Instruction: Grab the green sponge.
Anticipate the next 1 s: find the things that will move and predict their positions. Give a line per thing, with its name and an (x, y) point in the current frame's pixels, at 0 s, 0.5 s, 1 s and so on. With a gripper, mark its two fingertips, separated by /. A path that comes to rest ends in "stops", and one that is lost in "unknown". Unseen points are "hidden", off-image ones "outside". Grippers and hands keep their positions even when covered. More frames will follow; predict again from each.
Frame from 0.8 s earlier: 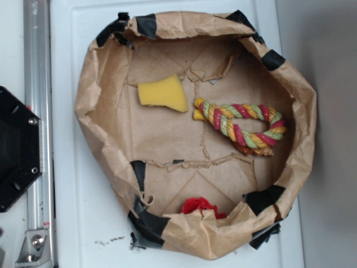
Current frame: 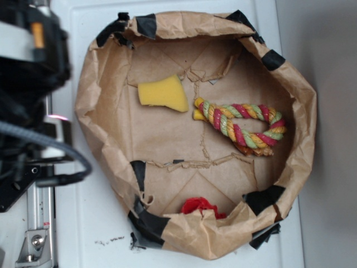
black robot gripper: (35, 64)/(31, 118) (131, 69)/(126, 114) (167, 78)/(162, 108)

